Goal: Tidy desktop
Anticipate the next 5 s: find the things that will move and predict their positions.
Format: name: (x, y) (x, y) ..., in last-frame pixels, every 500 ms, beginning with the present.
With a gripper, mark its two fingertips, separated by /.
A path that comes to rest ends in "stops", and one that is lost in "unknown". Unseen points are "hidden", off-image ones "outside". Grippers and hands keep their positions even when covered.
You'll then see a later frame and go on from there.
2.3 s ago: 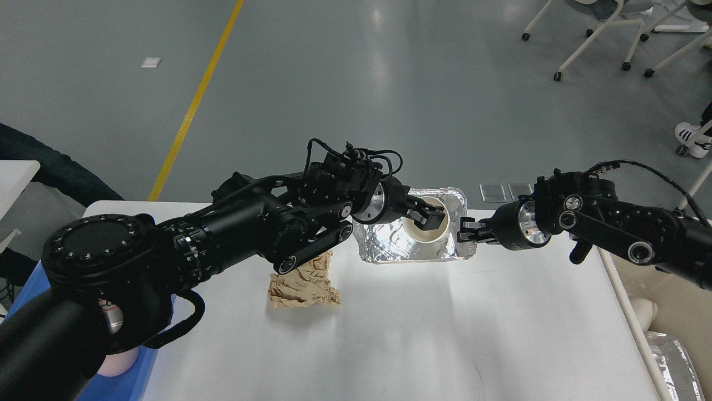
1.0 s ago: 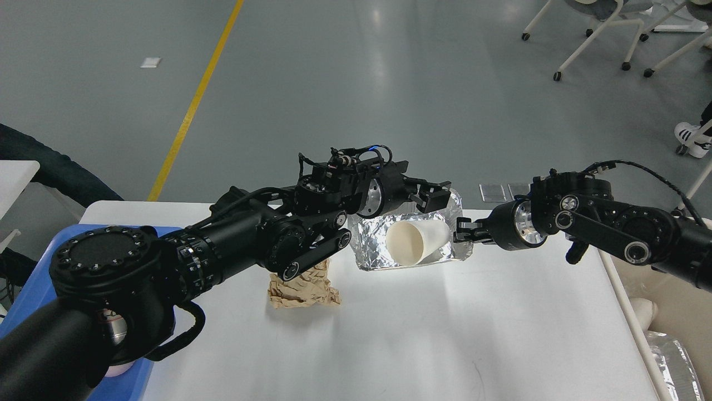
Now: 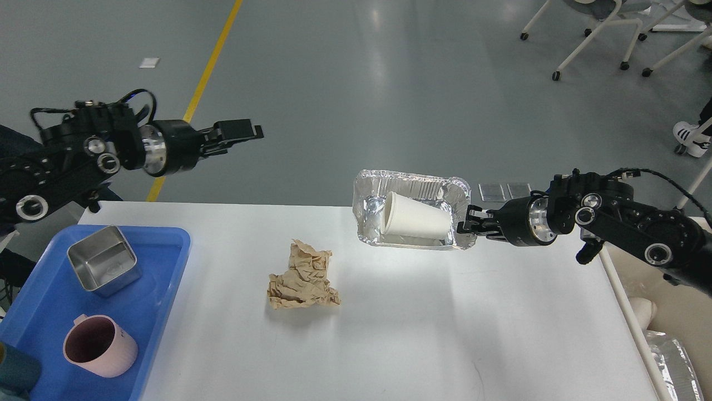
aluminium foil tray: (413, 209) (417, 205) (419, 207) (420, 208) (424, 207) (427, 206) (425, 206) (422, 204) (419, 201) (416, 201) (415, 205)
white paper cup: (416, 217) (426, 213) (431, 216) (432, 217) (436, 219) (439, 221) (436, 219) (434, 218) (430, 216) (428, 219) (428, 222)
crumpled brown paper: (304, 278) (304, 278) (304, 278) (304, 278) (304, 278) (311, 284) (332, 297) (300, 260) (257, 212) (249, 128) (303, 80)
robot's left gripper: (268, 126)/(235, 140) (144, 192)/(119, 220) (139, 263)/(103, 281) (145, 235)/(109, 253) (257, 234)/(225, 243) (299, 267)/(266, 274) (315, 290)/(307, 291) (311, 278)/(311, 278) (233, 226)/(233, 226) (220, 132)/(220, 132) (255, 53)/(254, 54)

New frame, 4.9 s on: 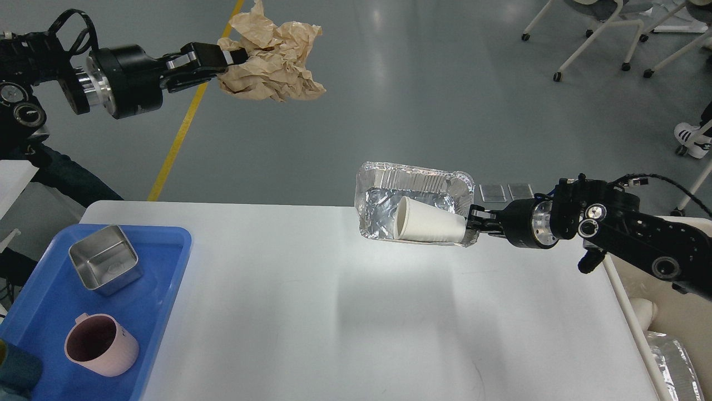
aluminium foil tray: (415, 204) (414, 208) (413, 208) (413, 214) (413, 219) (422, 220) (457, 209) (515, 213) (574, 265) (634, 316) (672, 352)
white paper cup: (428, 222) (427, 223) (426, 225) (426, 228) (427, 231) (432, 233) (455, 225) (493, 217) hidden hidden hidden
crumpled brown paper: (273, 59) (386, 136) (428, 171) (432, 181) (432, 184) (437, 186) (471, 181) (535, 193) (594, 263) (654, 334) (690, 379)
robot's left gripper: (241, 59)/(241, 60) (355, 122)/(354, 123) (421, 164)/(417, 165) (417, 174)/(399, 176) (422, 178)/(385, 180) (401, 135)/(368, 150) (231, 28)/(243, 76) (116, 95)/(154, 135) (94, 133)/(144, 163) (103, 134)/(152, 164) (97, 144)/(143, 173)
robot's right gripper: (458, 221)/(458, 221) (456, 222)/(456, 222) (455, 222)/(455, 222) (458, 220)/(458, 220) (459, 217)/(459, 217) (465, 223)/(465, 223) (495, 222)/(495, 222) (551, 231)/(551, 231) (674, 260)/(674, 260) outside (663, 198)/(659, 243)

